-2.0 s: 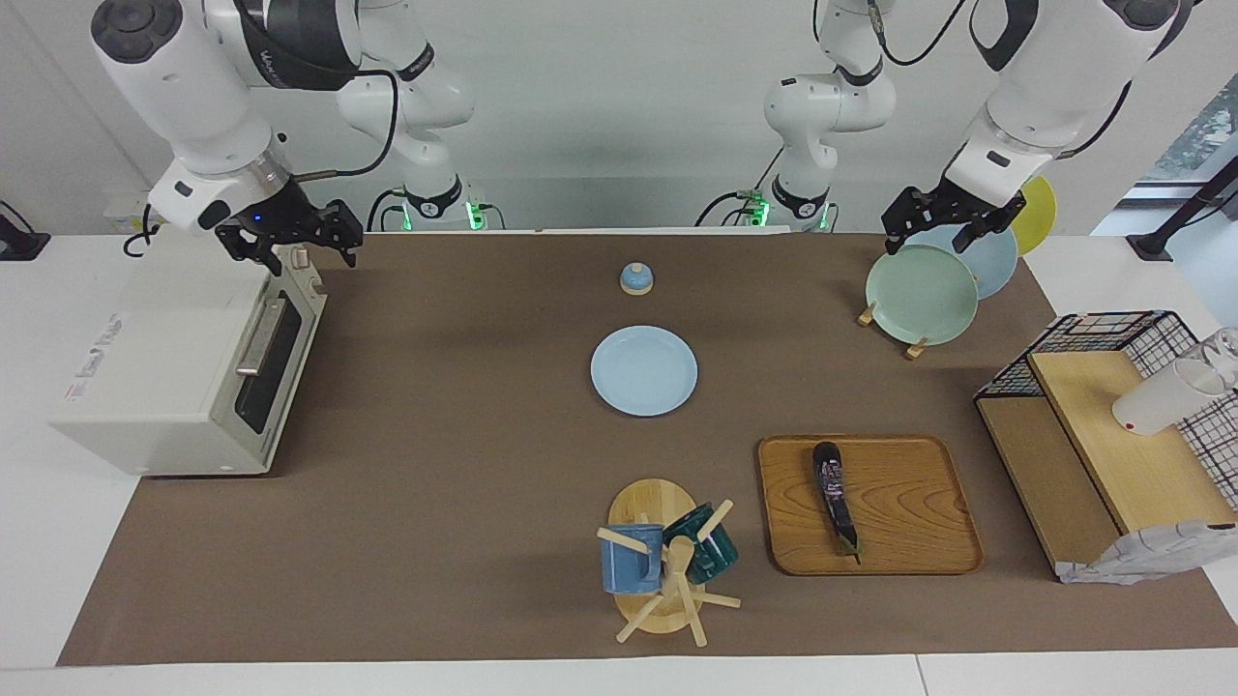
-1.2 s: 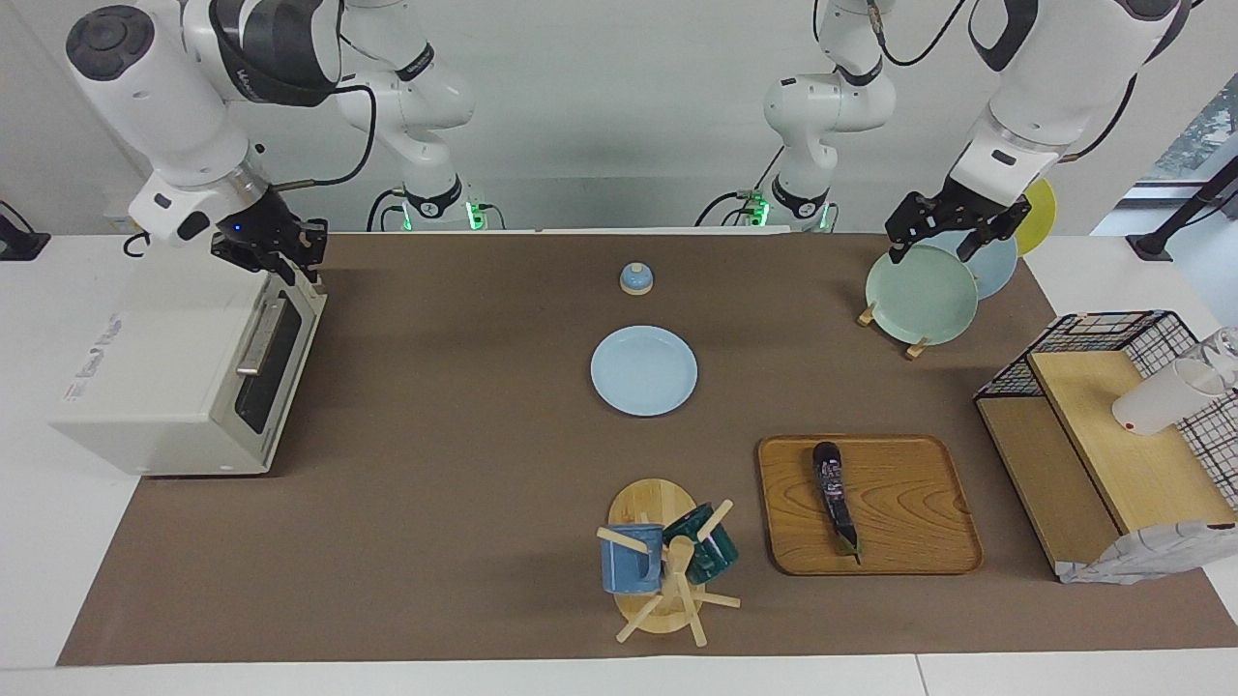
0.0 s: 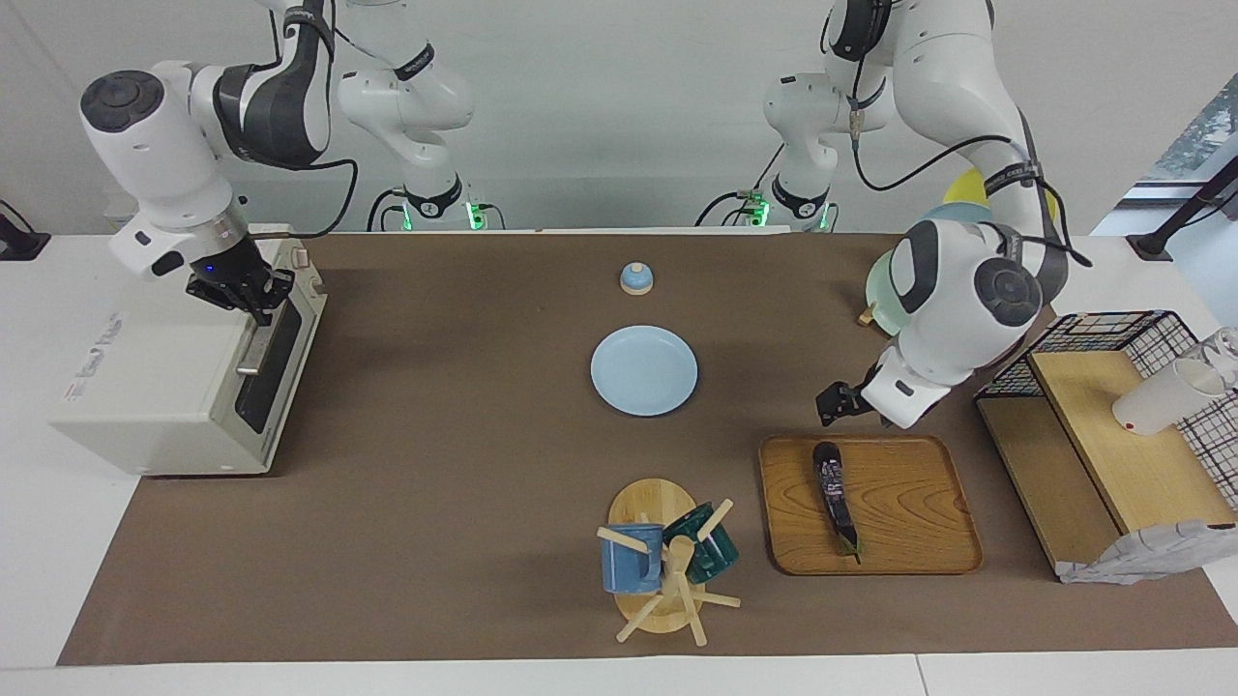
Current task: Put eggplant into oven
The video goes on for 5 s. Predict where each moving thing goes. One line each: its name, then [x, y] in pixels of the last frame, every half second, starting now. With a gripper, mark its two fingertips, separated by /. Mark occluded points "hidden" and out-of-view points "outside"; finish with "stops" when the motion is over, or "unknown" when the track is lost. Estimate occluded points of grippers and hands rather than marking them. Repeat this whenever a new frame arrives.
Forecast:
purple eggplant: [836, 497] [836, 497] [836, 497] [836, 497] [836, 496] [839, 491] [795, 449] [710, 393] [657, 371] [640, 371] [640, 371]
oven door with glass window: [277, 365] [277, 365] [277, 365] [285, 366] [305, 370] [317, 381] [326, 386] [331, 389] stops
robot's left gripper: [830, 421]/[885, 421] [804, 456]/[858, 459] [794, 458]/[847, 462] [798, 460]/[850, 464] [804, 463]/[846, 467] [816, 466]/[840, 467] [785, 395]/[811, 393] [680, 351]/[704, 349] [634, 347]/[657, 348] [620, 352]/[642, 353] [623, 351]/[663, 351]
robot's right gripper: [264, 322]/[265, 322] [265, 326]/[266, 326] [266, 327]/[266, 327] [298, 332]/[298, 332] [346, 351]/[347, 351] [373, 374]/[374, 374] [383, 384]/[384, 383] [389, 389]/[389, 389] [394, 395]/[394, 395] [417, 392]/[418, 392] [454, 382]/[464, 381]

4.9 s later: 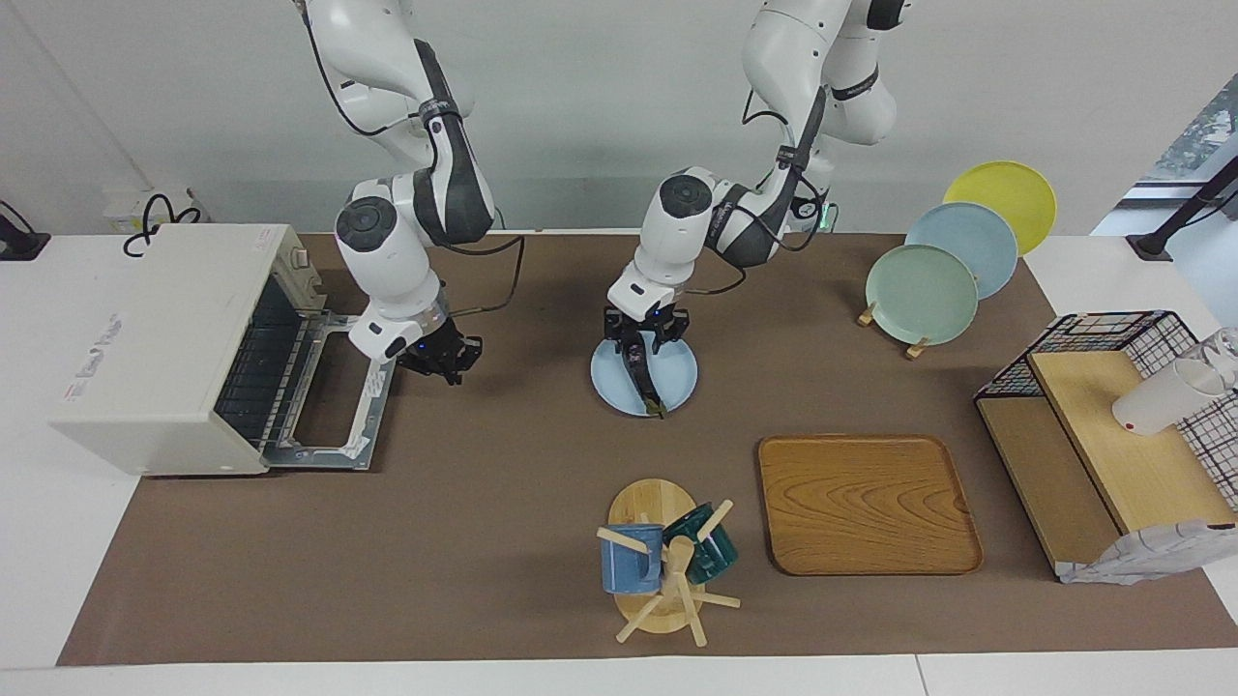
purple eggplant: [640, 371] [640, 371] [640, 371] [640, 371] [640, 371] [639, 371] [623, 372] [544, 369] [365, 354] [254, 356] [245, 358]
light blue plate: [644, 369] [644, 369] [644, 369] [644, 369] [644, 369] [642, 371] [626, 371] [550, 369] [370, 354] [271, 357] [272, 362]
robot's left gripper: [619, 353]/[651, 353] [700, 351]/[753, 351] [840, 332]/[897, 332] [887, 272]/[949, 269] [897, 277]/[959, 273] [885, 272]/[946, 268] [894, 270]/[955, 266] stops
robot's right gripper: [453, 383]/[457, 383] [520, 359]/[534, 357] [646, 337]/[659, 336] [691, 367]/[709, 365] [682, 371]/[700, 368] [683, 369]/[697, 367] [683, 364]/[685, 363] [602, 364]/[604, 364] [426, 341]/[428, 341] [318, 326]/[320, 325] [319, 344]/[321, 344]

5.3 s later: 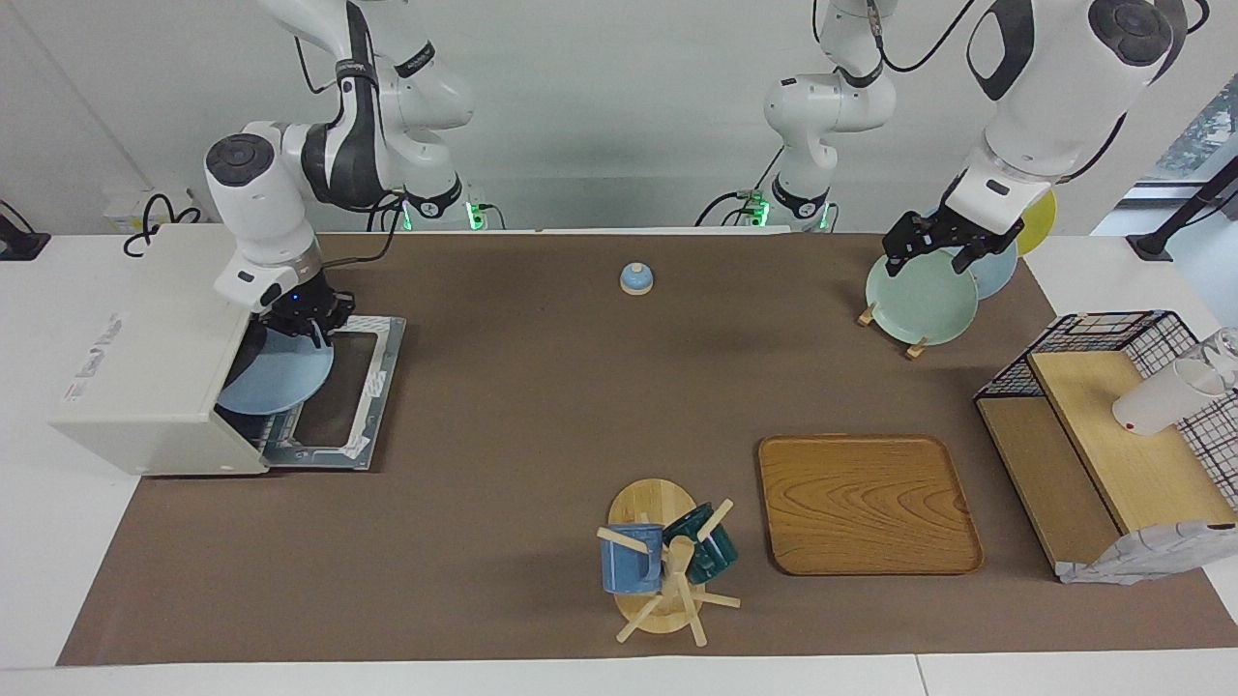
purple eggplant: [240, 360] [265, 368] [263, 367] [263, 365] [263, 365] [262, 364] [259, 362] [248, 358] [236, 356] hidden hidden
light blue plate: [273, 365] [279, 365] [279, 365] [279, 365] [279, 365] [277, 365] [273, 364] [259, 361] [244, 360] [236, 360] [228, 360]
oven door with glass window: [335, 391] [335, 391] [335, 391] [335, 391] [335, 391] [335, 391] [332, 389] [317, 380] [297, 370] [286, 368] [277, 365]
robot's right gripper: [319, 345]/[326, 344] [323, 345]/[343, 341] [395, 376]/[396, 376] [401, 393]/[402, 393] [398, 393]/[399, 393] [399, 394]/[399, 394] [392, 391]/[393, 391] [360, 386]/[361, 386] [307, 367]/[308, 367] [262, 353]/[263, 353] [272, 309]/[272, 309]

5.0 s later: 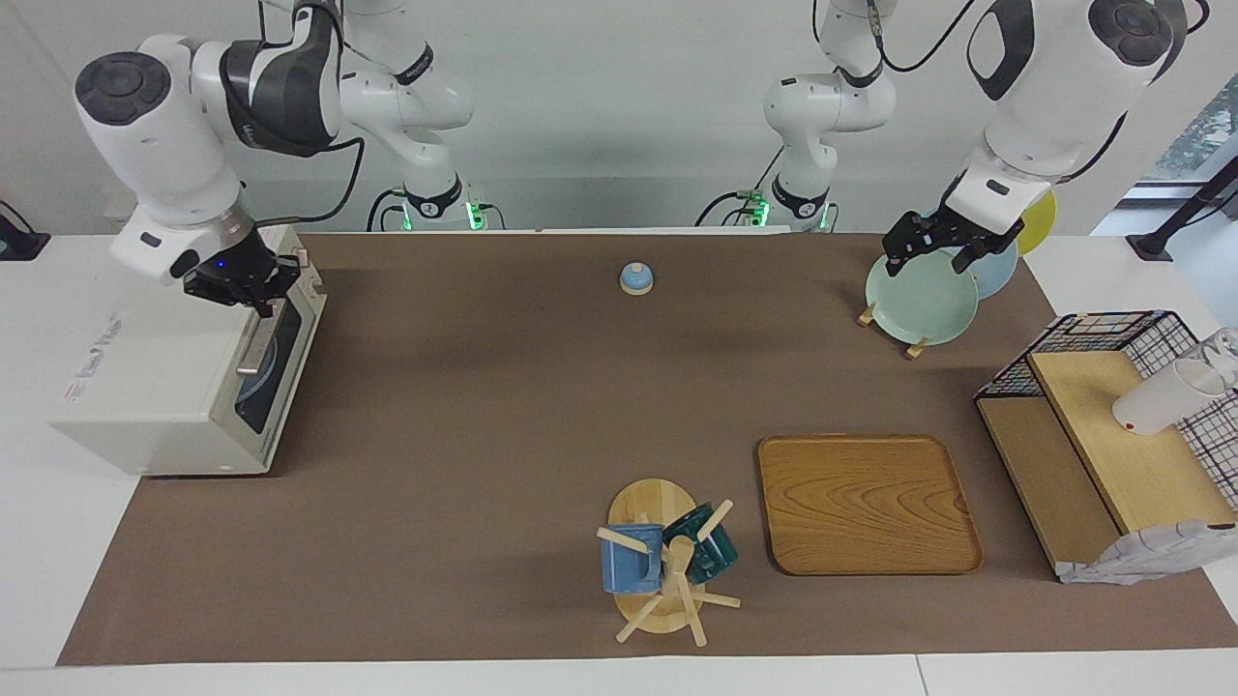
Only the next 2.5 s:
robot's right gripper: [268, 311]/[268, 311] [280, 300]/[303, 297] [249, 295]/[320, 285] [256, 286]/[326, 276] stops

